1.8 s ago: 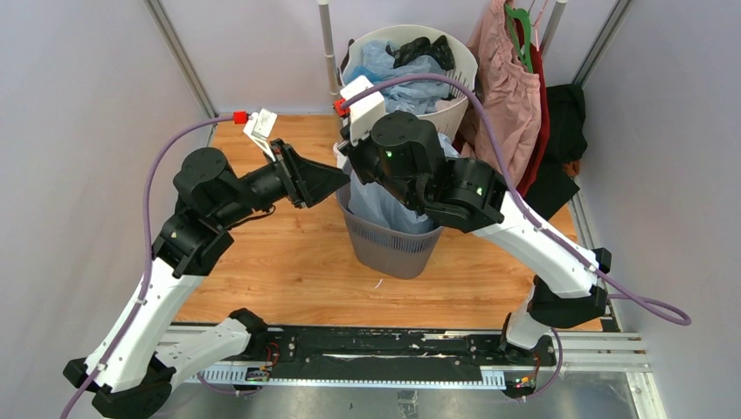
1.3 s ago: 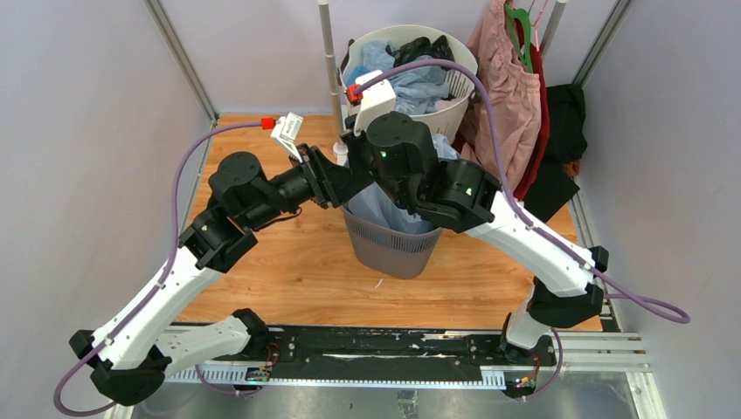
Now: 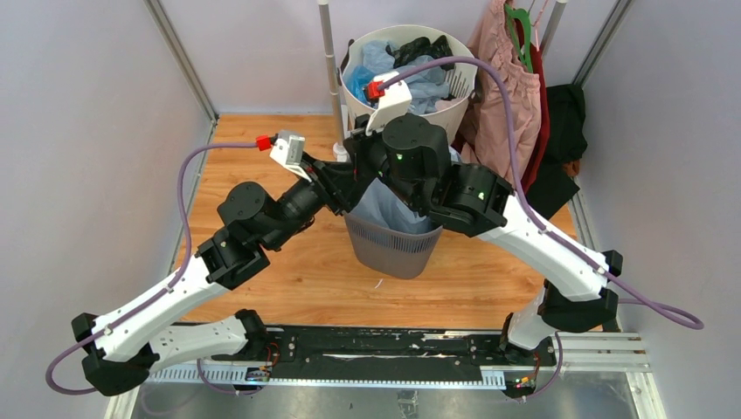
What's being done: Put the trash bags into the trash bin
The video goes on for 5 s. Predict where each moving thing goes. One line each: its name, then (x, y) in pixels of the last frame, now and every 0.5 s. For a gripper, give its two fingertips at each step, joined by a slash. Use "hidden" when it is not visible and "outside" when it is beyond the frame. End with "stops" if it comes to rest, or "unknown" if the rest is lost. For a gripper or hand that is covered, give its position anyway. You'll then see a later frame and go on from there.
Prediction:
translucent blue trash bag: (396, 186) (396, 186) (396, 186) (394, 184) (387, 179) (380, 177) (381, 177) (388, 179) (393, 181) (393, 186) (393, 190)
robot's left gripper: (365, 164)/(375, 169) (360, 157)/(372, 162) (364, 154)/(374, 157) (374, 160)/(374, 160) (320, 165)/(320, 165) (312, 177)/(312, 177) (309, 178)/(309, 178) (308, 179)/(308, 179) (331, 154)/(331, 154) (343, 136)/(343, 136) (331, 153)/(331, 153)
robot's right gripper: (345, 142)/(345, 142) (346, 145)/(346, 145) (345, 141)/(345, 141) (337, 148)/(356, 141) (433, 128)/(467, 119) (413, 152)/(442, 139) (409, 149)/(437, 132) (425, 138)/(427, 137) (454, 145)/(454, 145) (442, 173)/(442, 173) (442, 172)/(442, 172)

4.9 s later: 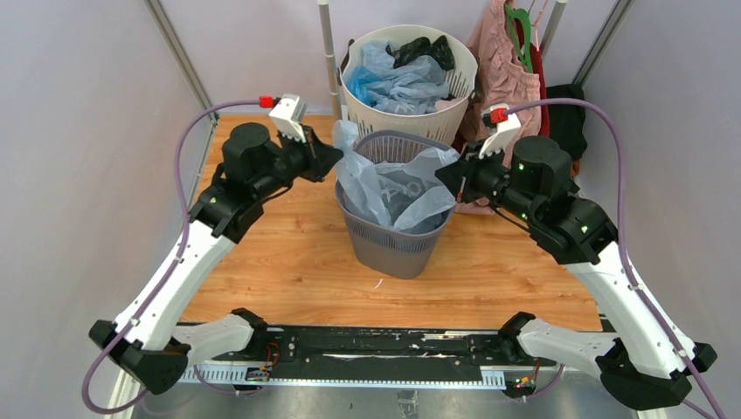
translucent blue trash bag: (394, 190) (391, 192) (392, 198) (392, 206) (396, 211) (401, 211) stops
robot's left gripper: (342, 152)/(342, 152) (314, 165)/(314, 165) (301, 184)/(301, 184) (303, 206)/(303, 206) (317, 207)/(317, 207) (329, 197)/(329, 197) (331, 183)/(331, 183) stops
robot's right gripper: (438, 170)/(438, 170) (454, 189)/(454, 189) (469, 217)/(469, 217) (467, 244)/(467, 244) (466, 253)/(466, 253) (471, 245)/(471, 245) (476, 231)/(499, 229) (499, 211)/(530, 205) (489, 218)/(515, 200) (428, 206)/(445, 177) (396, 218)/(409, 183)

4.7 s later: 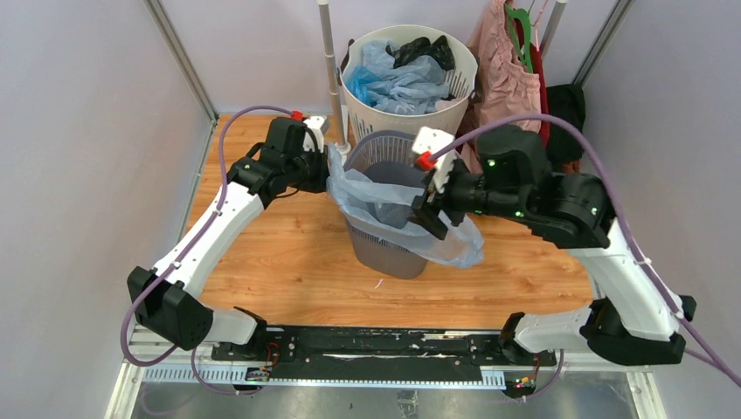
translucent blue trash bag: (403, 213) (403, 213) (403, 213) (402, 210) (398, 200) (397, 193) stops
robot's left gripper: (332, 183)/(332, 183) (332, 182)/(332, 182) (332, 182)/(332, 182) (333, 182)/(333, 182) (333, 181)/(333, 181) (334, 182)/(334, 182) (335, 187)/(335, 187) (338, 200)/(338, 200) (344, 207)/(344, 207) (346, 204)/(346, 204) (348, 199)/(348, 199)
robot's right gripper: (408, 216)/(422, 182) (395, 215)/(409, 179) (384, 216)/(395, 182) (404, 181)/(406, 177) (413, 163)/(413, 163) (441, 132)/(441, 132) (454, 140)/(454, 140) (451, 142)/(451, 142) (448, 142)/(451, 141) (464, 126)/(491, 119) (391, 195)/(414, 176)

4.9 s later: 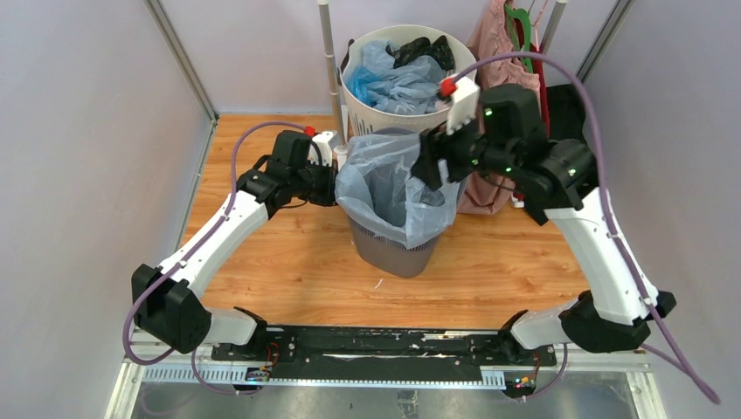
translucent blue trash bag: (398, 188) (398, 188) (399, 187) (405, 186) (409, 190) (409, 192) stops
robot's left gripper: (348, 199)/(348, 199) (348, 199)/(348, 199) (348, 199)/(348, 199) (348, 198)/(348, 198) (348, 199)/(348, 199) (348, 199)/(348, 199) (349, 202)/(349, 202) (350, 193)/(351, 193) (358, 184)/(359, 184) (361, 177)/(362, 177) (363, 175)/(363, 175)
robot's right gripper: (412, 170)/(436, 155) (388, 208)/(413, 188) (412, 198)/(418, 193) (469, 209)/(469, 209) (478, 236)/(478, 236) (470, 244)/(470, 244) (466, 242)/(481, 239) (484, 192)/(516, 183) (453, 149)/(481, 139) (446, 157)/(469, 148) (457, 155)/(457, 155)

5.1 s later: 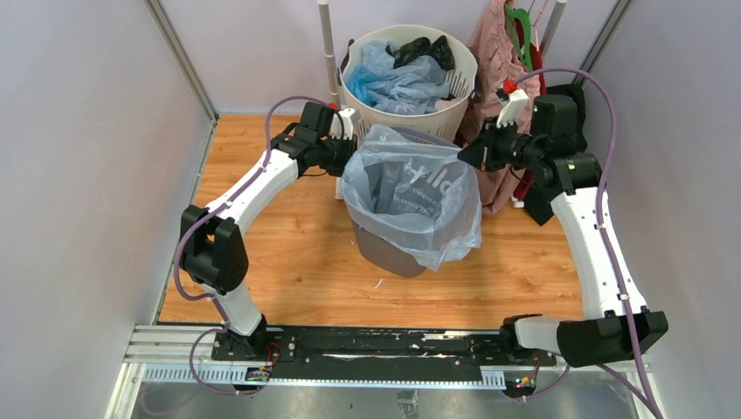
translucent blue trash bag: (413, 196) (415, 195) (417, 197) (422, 203) (426, 208) (428, 206) (426, 196) (425, 197) (425, 202) stops
grey mesh trash bin: (405, 200) (407, 200) (411, 203) (415, 211) (418, 213) (419, 214) stops
robot's left gripper: (363, 175)/(363, 175) (365, 177)/(366, 177) (369, 193)/(369, 193) (365, 221)/(365, 221) (368, 216)/(368, 216) (366, 215)/(366, 215) (363, 207)/(363, 207) (361, 203)/(361, 203) (365, 216)/(365, 216) (366, 229)/(366, 229) (365, 230)/(365, 230)
robot's right gripper: (460, 155)/(460, 155) (467, 158)/(467, 158) (457, 157)/(457, 157) (440, 161)/(440, 161) (453, 172)/(453, 172) (458, 151)/(458, 151) (456, 133)/(456, 133) (464, 142)/(464, 142) (464, 150)/(464, 150) (468, 155)/(496, 155) (494, 165)/(526, 166)

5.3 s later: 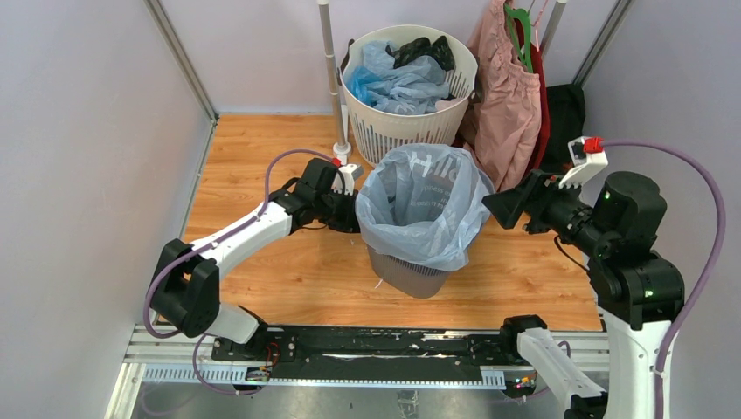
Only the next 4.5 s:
robot's left gripper: (365, 230)/(365, 230) (365, 230)/(365, 230) (365, 230)/(365, 230) (365, 230)/(365, 230) (365, 230)/(365, 230) (368, 228)/(368, 228) (370, 229)/(370, 229) (357, 229)/(365, 231) (333, 219)/(345, 220) (320, 222)/(336, 223)
robot's right gripper: (484, 196)/(511, 196) (472, 208)/(497, 212) (468, 205)/(490, 211) (473, 205)/(480, 207) (488, 228)/(488, 228) (493, 258)/(493, 258) (498, 238)/(498, 238) (508, 217)/(525, 222) (515, 173)/(533, 174) (482, 160)/(493, 160)

